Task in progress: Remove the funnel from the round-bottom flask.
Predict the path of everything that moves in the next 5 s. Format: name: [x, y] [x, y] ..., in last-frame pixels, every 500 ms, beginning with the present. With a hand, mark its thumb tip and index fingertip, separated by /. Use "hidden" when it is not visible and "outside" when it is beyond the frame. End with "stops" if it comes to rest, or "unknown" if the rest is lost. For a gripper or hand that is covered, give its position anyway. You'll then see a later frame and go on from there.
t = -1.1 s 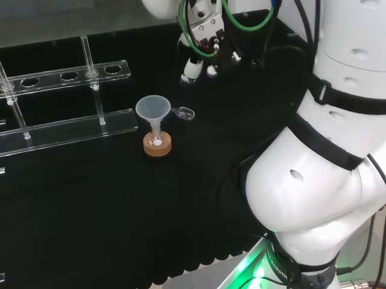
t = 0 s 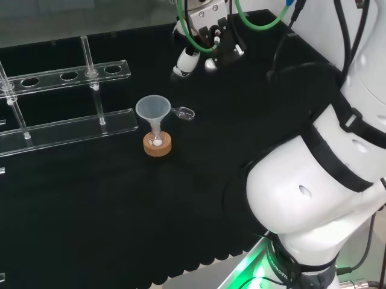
robot hand: [176, 78]/[209, 70] [164, 90]/[196, 80] [152, 102]/[184, 89] [140, 114]/[172, 99] [135, 114]/[165, 101] [129, 114]/[159, 103] [134, 120]/[163, 109] [139, 125]/[167, 115] [139, 131]/[166, 120] [140, 134]/[164, 123] [143, 134]/[164, 124]

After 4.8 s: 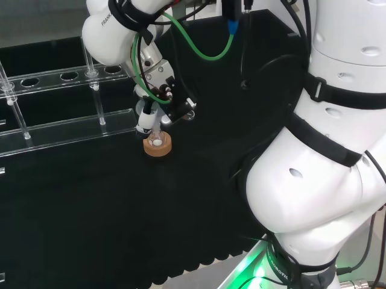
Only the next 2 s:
translucent plastic funnel: [154, 112] [155, 111] [156, 110] [156, 103] [154, 88]
robot hand: [142, 135]/[163, 125] [146, 132]/[165, 123] [149, 128]/[166, 122] [150, 121]/[166, 117] [148, 106]/[164, 103]

